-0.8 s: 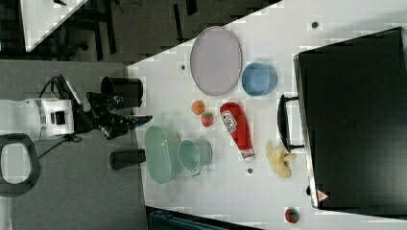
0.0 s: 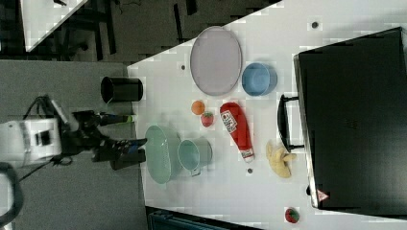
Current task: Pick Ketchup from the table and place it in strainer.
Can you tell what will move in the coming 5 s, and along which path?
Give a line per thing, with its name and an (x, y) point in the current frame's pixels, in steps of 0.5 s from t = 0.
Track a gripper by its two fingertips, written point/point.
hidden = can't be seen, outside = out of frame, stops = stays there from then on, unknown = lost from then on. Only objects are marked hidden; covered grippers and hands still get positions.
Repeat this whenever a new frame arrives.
red ketchup bottle: (238, 129) (238, 129) (238, 129) (237, 129) (236, 129) (235, 130) (206, 131) (175, 134) (157, 145) (139, 155) (148, 156)
black robot gripper: (130, 119)/(147, 140) (166, 117)/(181, 130) (203, 116)/(215, 120) (219, 117)/(230, 119) (227, 121)/(238, 123) (234, 124)/(245, 127) (207, 127)/(218, 129) (176, 130)/(187, 132) (158, 142)/(168, 144) (141, 154)/(150, 156) (138, 148)/(149, 152)

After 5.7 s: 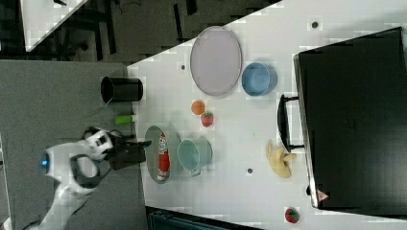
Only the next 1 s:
black robot gripper: (136, 137)/(151, 143) (113, 135)/(128, 152) (99, 133)/(114, 158)

